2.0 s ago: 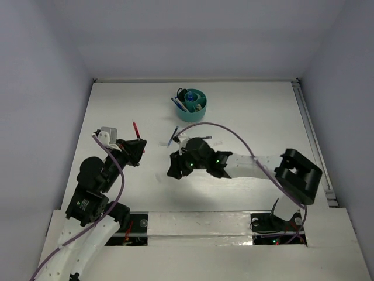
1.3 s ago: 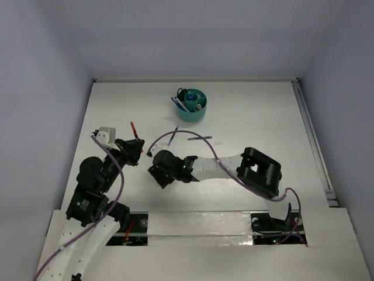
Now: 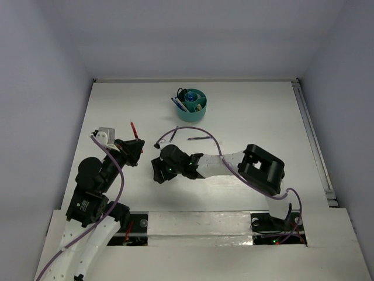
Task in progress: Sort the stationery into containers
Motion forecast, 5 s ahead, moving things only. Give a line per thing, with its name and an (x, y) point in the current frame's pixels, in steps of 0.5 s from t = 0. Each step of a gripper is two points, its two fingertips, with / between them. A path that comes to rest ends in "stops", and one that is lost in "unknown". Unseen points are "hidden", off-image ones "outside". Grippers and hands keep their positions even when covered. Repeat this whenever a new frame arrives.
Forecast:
red pen: (137, 137) (136, 137) (132, 137) (133, 137) (136, 136) (159, 149) (166, 150) stops
clear pen cap: hidden hidden hidden hidden hidden (189, 150) (182, 130) (165, 123) (163, 127) (161, 131) (163, 134)
robot's left gripper: (141, 139)/(143, 140) (141, 139)/(142, 140) (136, 139)/(138, 139) (135, 139)/(137, 139) (142, 138)/(143, 139) (167, 154)/(168, 154) (171, 152)/(172, 153) stops
robot's right gripper: (154, 178)/(163, 174) (152, 173)/(157, 170) (151, 173)/(155, 169) (153, 170)/(153, 170) (165, 170)/(165, 170) (185, 151)/(185, 151) (186, 123)/(186, 123) (164, 113)/(164, 113) (161, 119)/(161, 119) (159, 124)/(159, 124) (160, 128)/(160, 128)

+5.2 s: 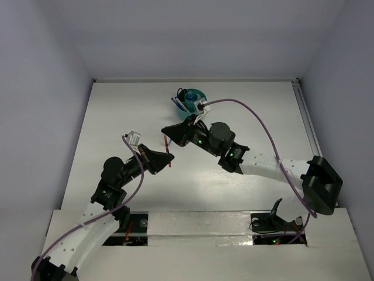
red pen: (168, 151) (169, 150) (173, 155) (174, 157) (175, 157) (173, 143) (167, 131) (167, 133) (171, 139) (171, 139) (181, 116)
clear pen cap: (164, 136) (167, 135) (173, 140) (176, 142) (177, 142) (172, 126) (164, 114) (163, 114) (168, 121) (167, 122) (179, 102)
robot's left gripper: (172, 154)/(172, 154) (174, 153)/(175, 153) (177, 160)/(177, 160) (177, 160)/(178, 160) (177, 161)/(178, 161) (178, 148)/(178, 148) (168, 112)/(169, 113) (172, 136)/(173, 137) (176, 144)/(177, 145) (176, 144)/(177, 145) (160, 139)/(174, 149)
robot's right gripper: (162, 130)/(162, 130) (165, 129)/(165, 129) (173, 138)/(173, 138) (175, 138)/(175, 138) (175, 140)/(175, 140) (175, 148)/(175, 148) (176, 185)/(176, 185) (184, 151)/(191, 140) (167, 139)/(173, 130) (168, 136)/(168, 136) (181, 111)/(181, 111)

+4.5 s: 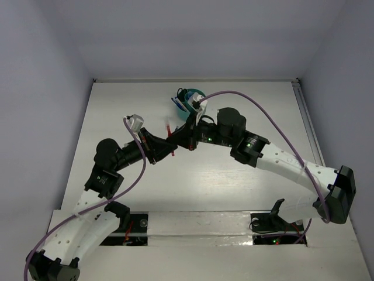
red pen: (171, 139) (181, 116) (181, 99) (185, 102) stops
clear pen cap: (167, 122) (179, 102) (176, 90) (181, 93) (179, 95) stops
robot's left gripper: (176, 144)/(177, 145) (160, 139)/(174, 149) (148, 139)/(165, 148) (144, 138)/(162, 147) stops
robot's right gripper: (168, 136)/(168, 136) (181, 111)/(181, 111) (179, 96)/(179, 96) (183, 96)/(183, 96) (184, 99)/(184, 98) (183, 102)/(190, 97) (202, 114)/(202, 114) (197, 141)/(205, 132) (197, 141)/(200, 137) (193, 138)/(193, 138) (187, 139)/(190, 137)

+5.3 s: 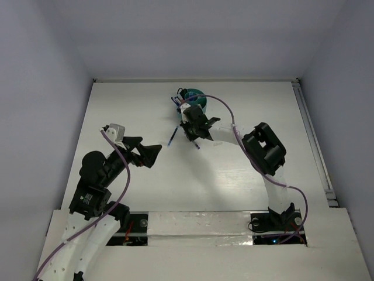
purple pen: (192, 139) (187, 139) (181, 144) (180, 145) (179, 144) (176, 145) (176, 147) (177, 148) stops
robot's left gripper: (142, 137)/(161, 144) (160, 148)/(170, 151) (179, 151)/(185, 152) (183, 149)/(185, 149) (181, 147)/(182, 147) (177, 146)/(178, 146) (178, 150)/(179, 151) (180, 152)/(181, 152) stops
robot's right gripper: (187, 137)/(187, 137) (183, 133)/(183, 133) (178, 140)/(178, 140) (178, 138)/(178, 138) (179, 139)/(185, 137) (214, 135)/(214, 135) (211, 149)/(222, 150) (211, 140)/(221, 141) (209, 138)/(215, 138) (213, 140)/(220, 139) (216, 142)/(223, 140)

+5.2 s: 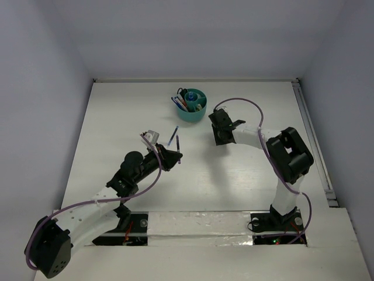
robot's right gripper: (221, 141)/(226, 140) (228, 138)/(229, 138) (211, 140)/(221, 140) (211, 134)/(221, 135) (216, 131)/(221, 131) (219, 130)/(220, 130) (205, 141)/(207, 141) (201, 152)/(213, 147) (194, 157)/(204, 154) (197, 149)/(208, 147) (201, 143)/(213, 141)

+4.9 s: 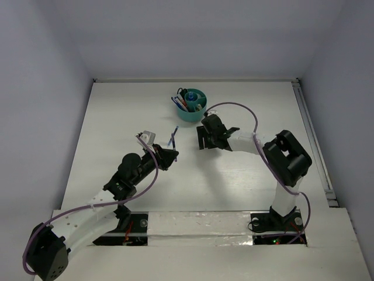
purple pen: (174, 147) (174, 147) (174, 147) (175, 148) (181, 151) (187, 153) (189, 150) stops
clear pen cap: hidden hidden hidden hidden hidden (199, 131) (190, 131) stops
robot's left gripper: (176, 150)/(177, 151) (176, 150)/(177, 151) (176, 150)/(177, 151) (176, 150)/(177, 151) (182, 154)/(183, 155) (191, 155)/(192, 156) stops
robot's right gripper: (201, 144)/(213, 142) (203, 138)/(209, 137) (205, 138)/(210, 137) (207, 138)/(208, 137) (207, 130)/(208, 130) (196, 123)/(197, 123) (190, 124)/(191, 123) (188, 124)/(189, 124) stops

